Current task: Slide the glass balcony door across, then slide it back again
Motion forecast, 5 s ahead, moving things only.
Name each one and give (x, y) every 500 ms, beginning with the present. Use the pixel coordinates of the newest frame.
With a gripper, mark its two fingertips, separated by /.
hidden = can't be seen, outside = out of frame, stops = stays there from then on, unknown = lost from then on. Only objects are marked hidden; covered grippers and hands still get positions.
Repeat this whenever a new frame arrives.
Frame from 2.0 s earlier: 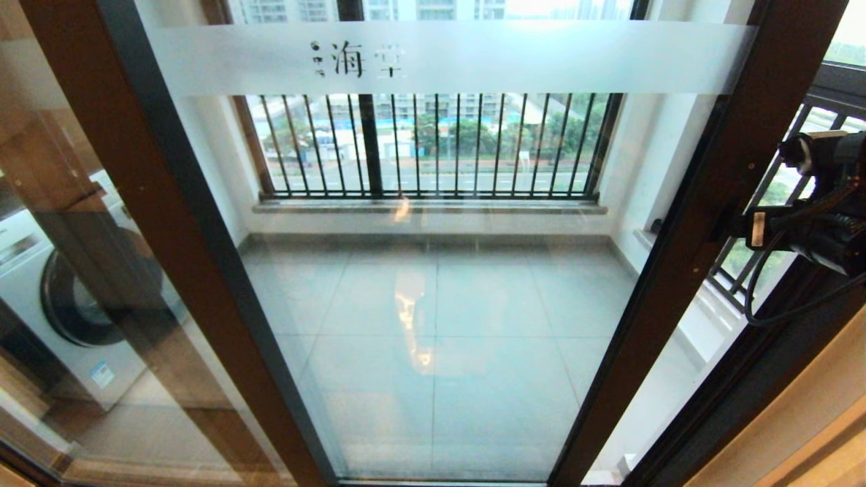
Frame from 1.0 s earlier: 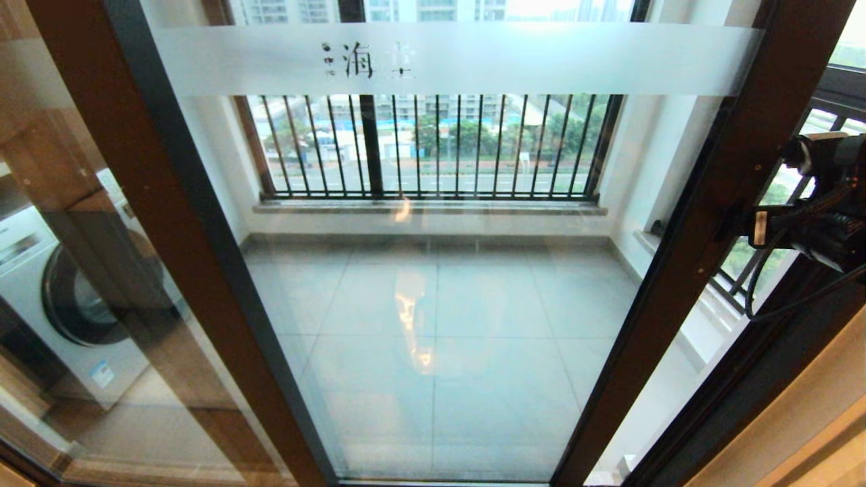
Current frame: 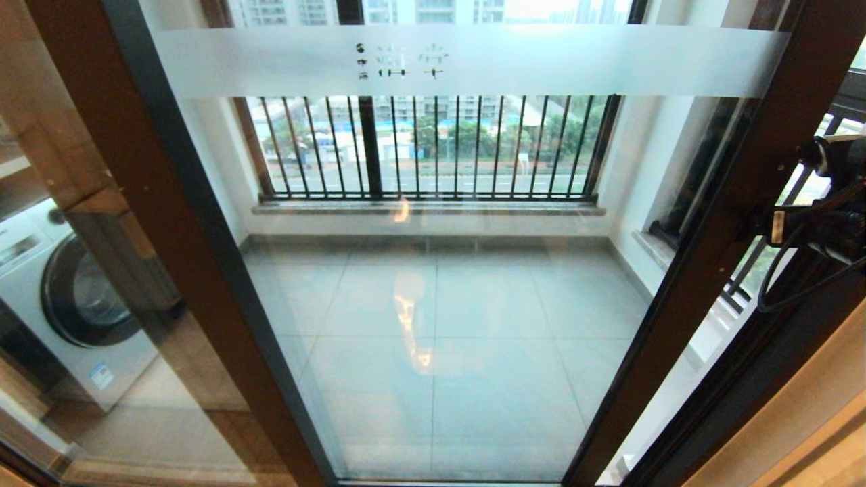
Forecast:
sliding glass balcony door: (415, 223) (417, 225) (427, 224) (441, 222) (443, 222) stops
robot's right gripper: (784, 206)/(787, 206) (789, 205)/(793, 205) (804, 201)/(808, 201) (807, 194)/(810, 194) (831, 191)/(835, 191) (842, 198)/(847, 197) (823, 219)/(827, 218) (790, 211)/(793, 211) (768, 213)/(771, 213) stops

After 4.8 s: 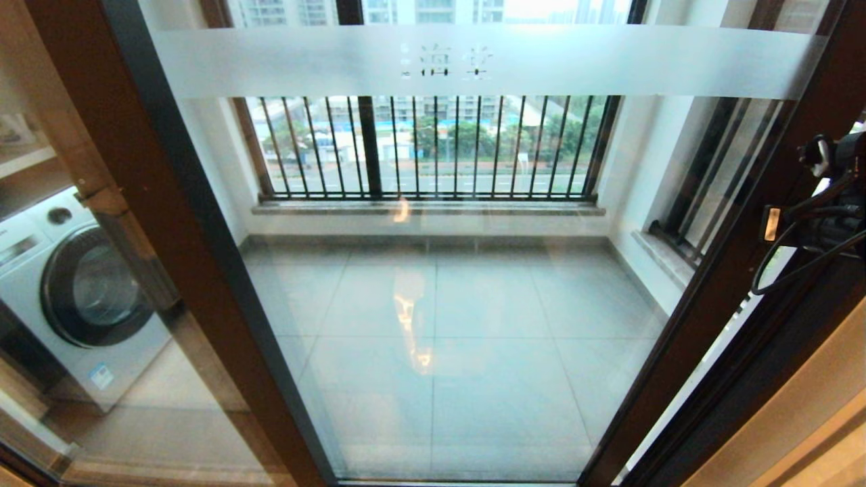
sliding glass balcony door: (447, 222) (453, 224) (460, 225) (472, 226) (486, 226) (497, 225) stops
robot's right gripper: (760, 212)/(764, 212) (764, 213)/(767, 213) (772, 212)/(775, 213) (784, 209)/(788, 209) (794, 207)/(797, 207) (799, 206)/(802, 206) (823, 196)/(826, 196) (846, 193)/(850, 192) (861, 204)/(865, 204) outside (840, 220)/(844, 220)

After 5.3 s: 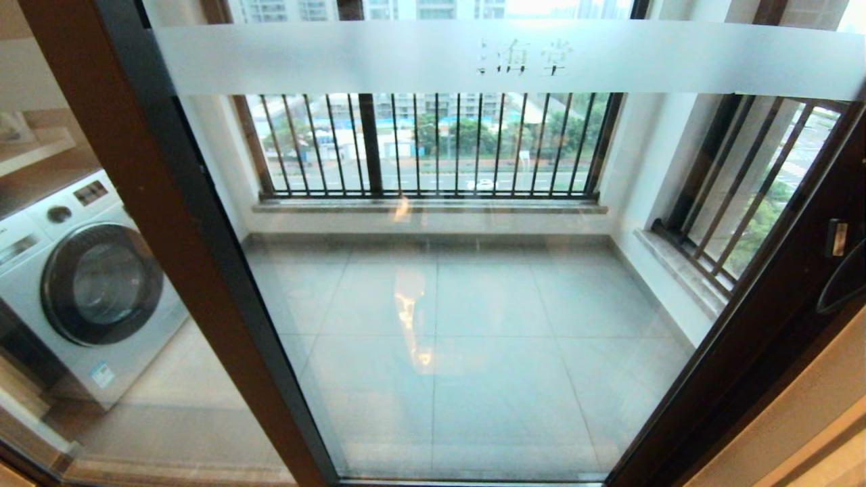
robot's right gripper: (826, 220)/(830, 220) (824, 215)/(827, 215) (820, 216)/(824, 216) (822, 211)/(825, 211) (823, 215)/(826, 215) outside outside outside outside outside outside

